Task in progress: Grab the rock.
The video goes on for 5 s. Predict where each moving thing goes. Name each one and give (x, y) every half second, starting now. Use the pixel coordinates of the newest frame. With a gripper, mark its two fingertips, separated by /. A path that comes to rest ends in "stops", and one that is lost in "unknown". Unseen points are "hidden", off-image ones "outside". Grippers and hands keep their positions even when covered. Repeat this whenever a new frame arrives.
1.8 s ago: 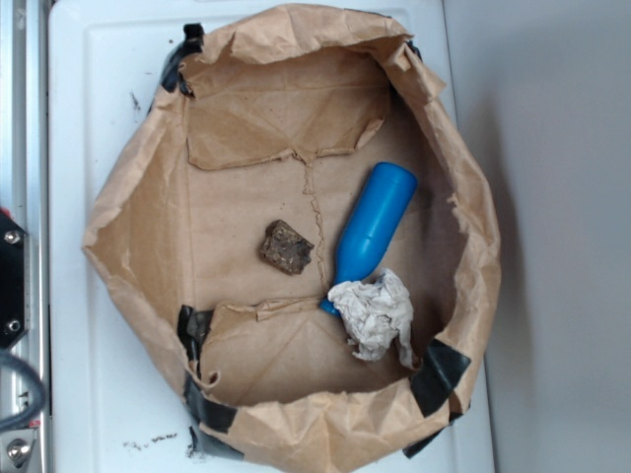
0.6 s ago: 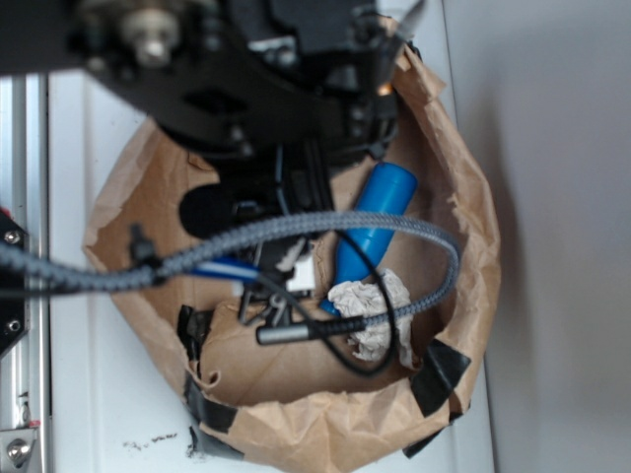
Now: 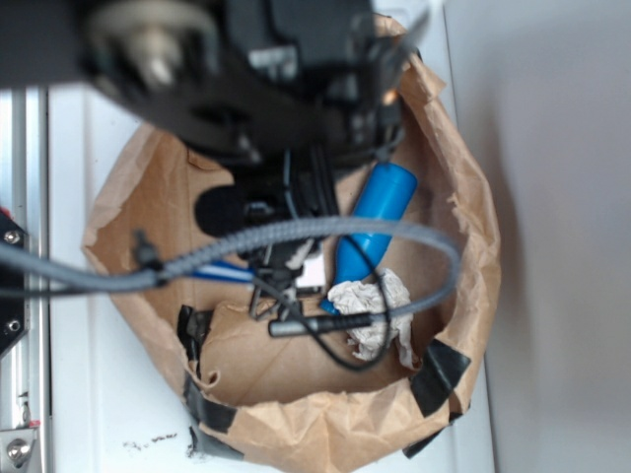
blue plastic bottle: (371, 229) (371, 229) (371, 229) (365, 228) (362, 227) (353, 226) (349, 224) stops
black robot gripper: (306, 168)/(312, 273) (301, 175)/(305, 281) (300, 189)/(298, 296) (318, 207)/(307, 305) (321, 222)/(309, 294) (321, 211)/(319, 264) (323, 189)/(325, 271) (251, 180)/(249, 295) (210, 177)/(201, 296) (219, 177)/(212, 296) (251, 171)/(250, 288)

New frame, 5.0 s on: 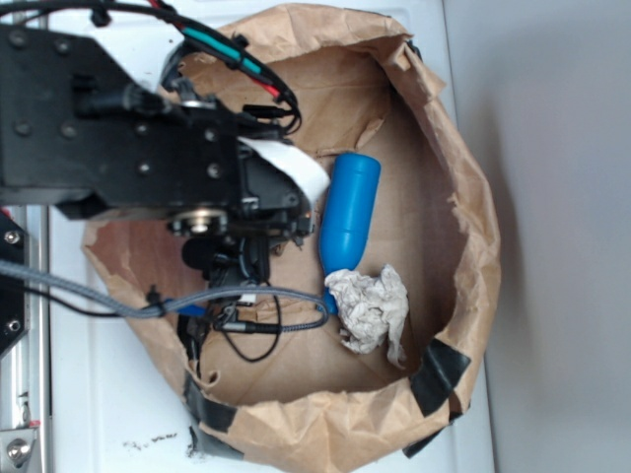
brown rock: (272, 231) (272, 231) (272, 231) hidden hidden hidden hidden hidden hidden hidden (317, 209)
blue plastic bottle: (348, 224) (348, 224) (348, 224) (348, 224) (348, 224) (348, 224) (343, 225) (374, 222) (389, 226) (384, 225) (379, 222)
crumpled white paper: (369, 310) (369, 310) (369, 310) (369, 310) (369, 310) (369, 310) (364, 310) (377, 327) (368, 345) (361, 351) (361, 351)
black robot gripper: (251, 171)/(250, 288) (209, 183)/(204, 305) (185, 197)/(182, 317) (224, 197)/(218, 316) (251, 189)/(246, 308) (280, 183)/(277, 296) (278, 193)/(266, 292) (296, 192)/(290, 260) (322, 165)/(322, 251) (326, 131)/(333, 234) (303, 135)/(311, 246)

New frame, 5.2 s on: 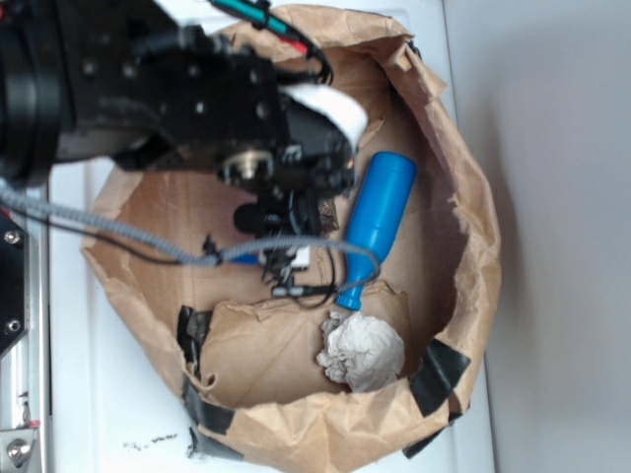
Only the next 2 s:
crumpled white paper: (361, 351) (361, 351) (369, 353) (372, 348) (374, 345)
black robot gripper: (293, 140)/(300, 254) (297, 166)/(298, 281) (327, 181)/(325, 290) (321, 182)/(317, 280) (317, 182)/(312, 274)

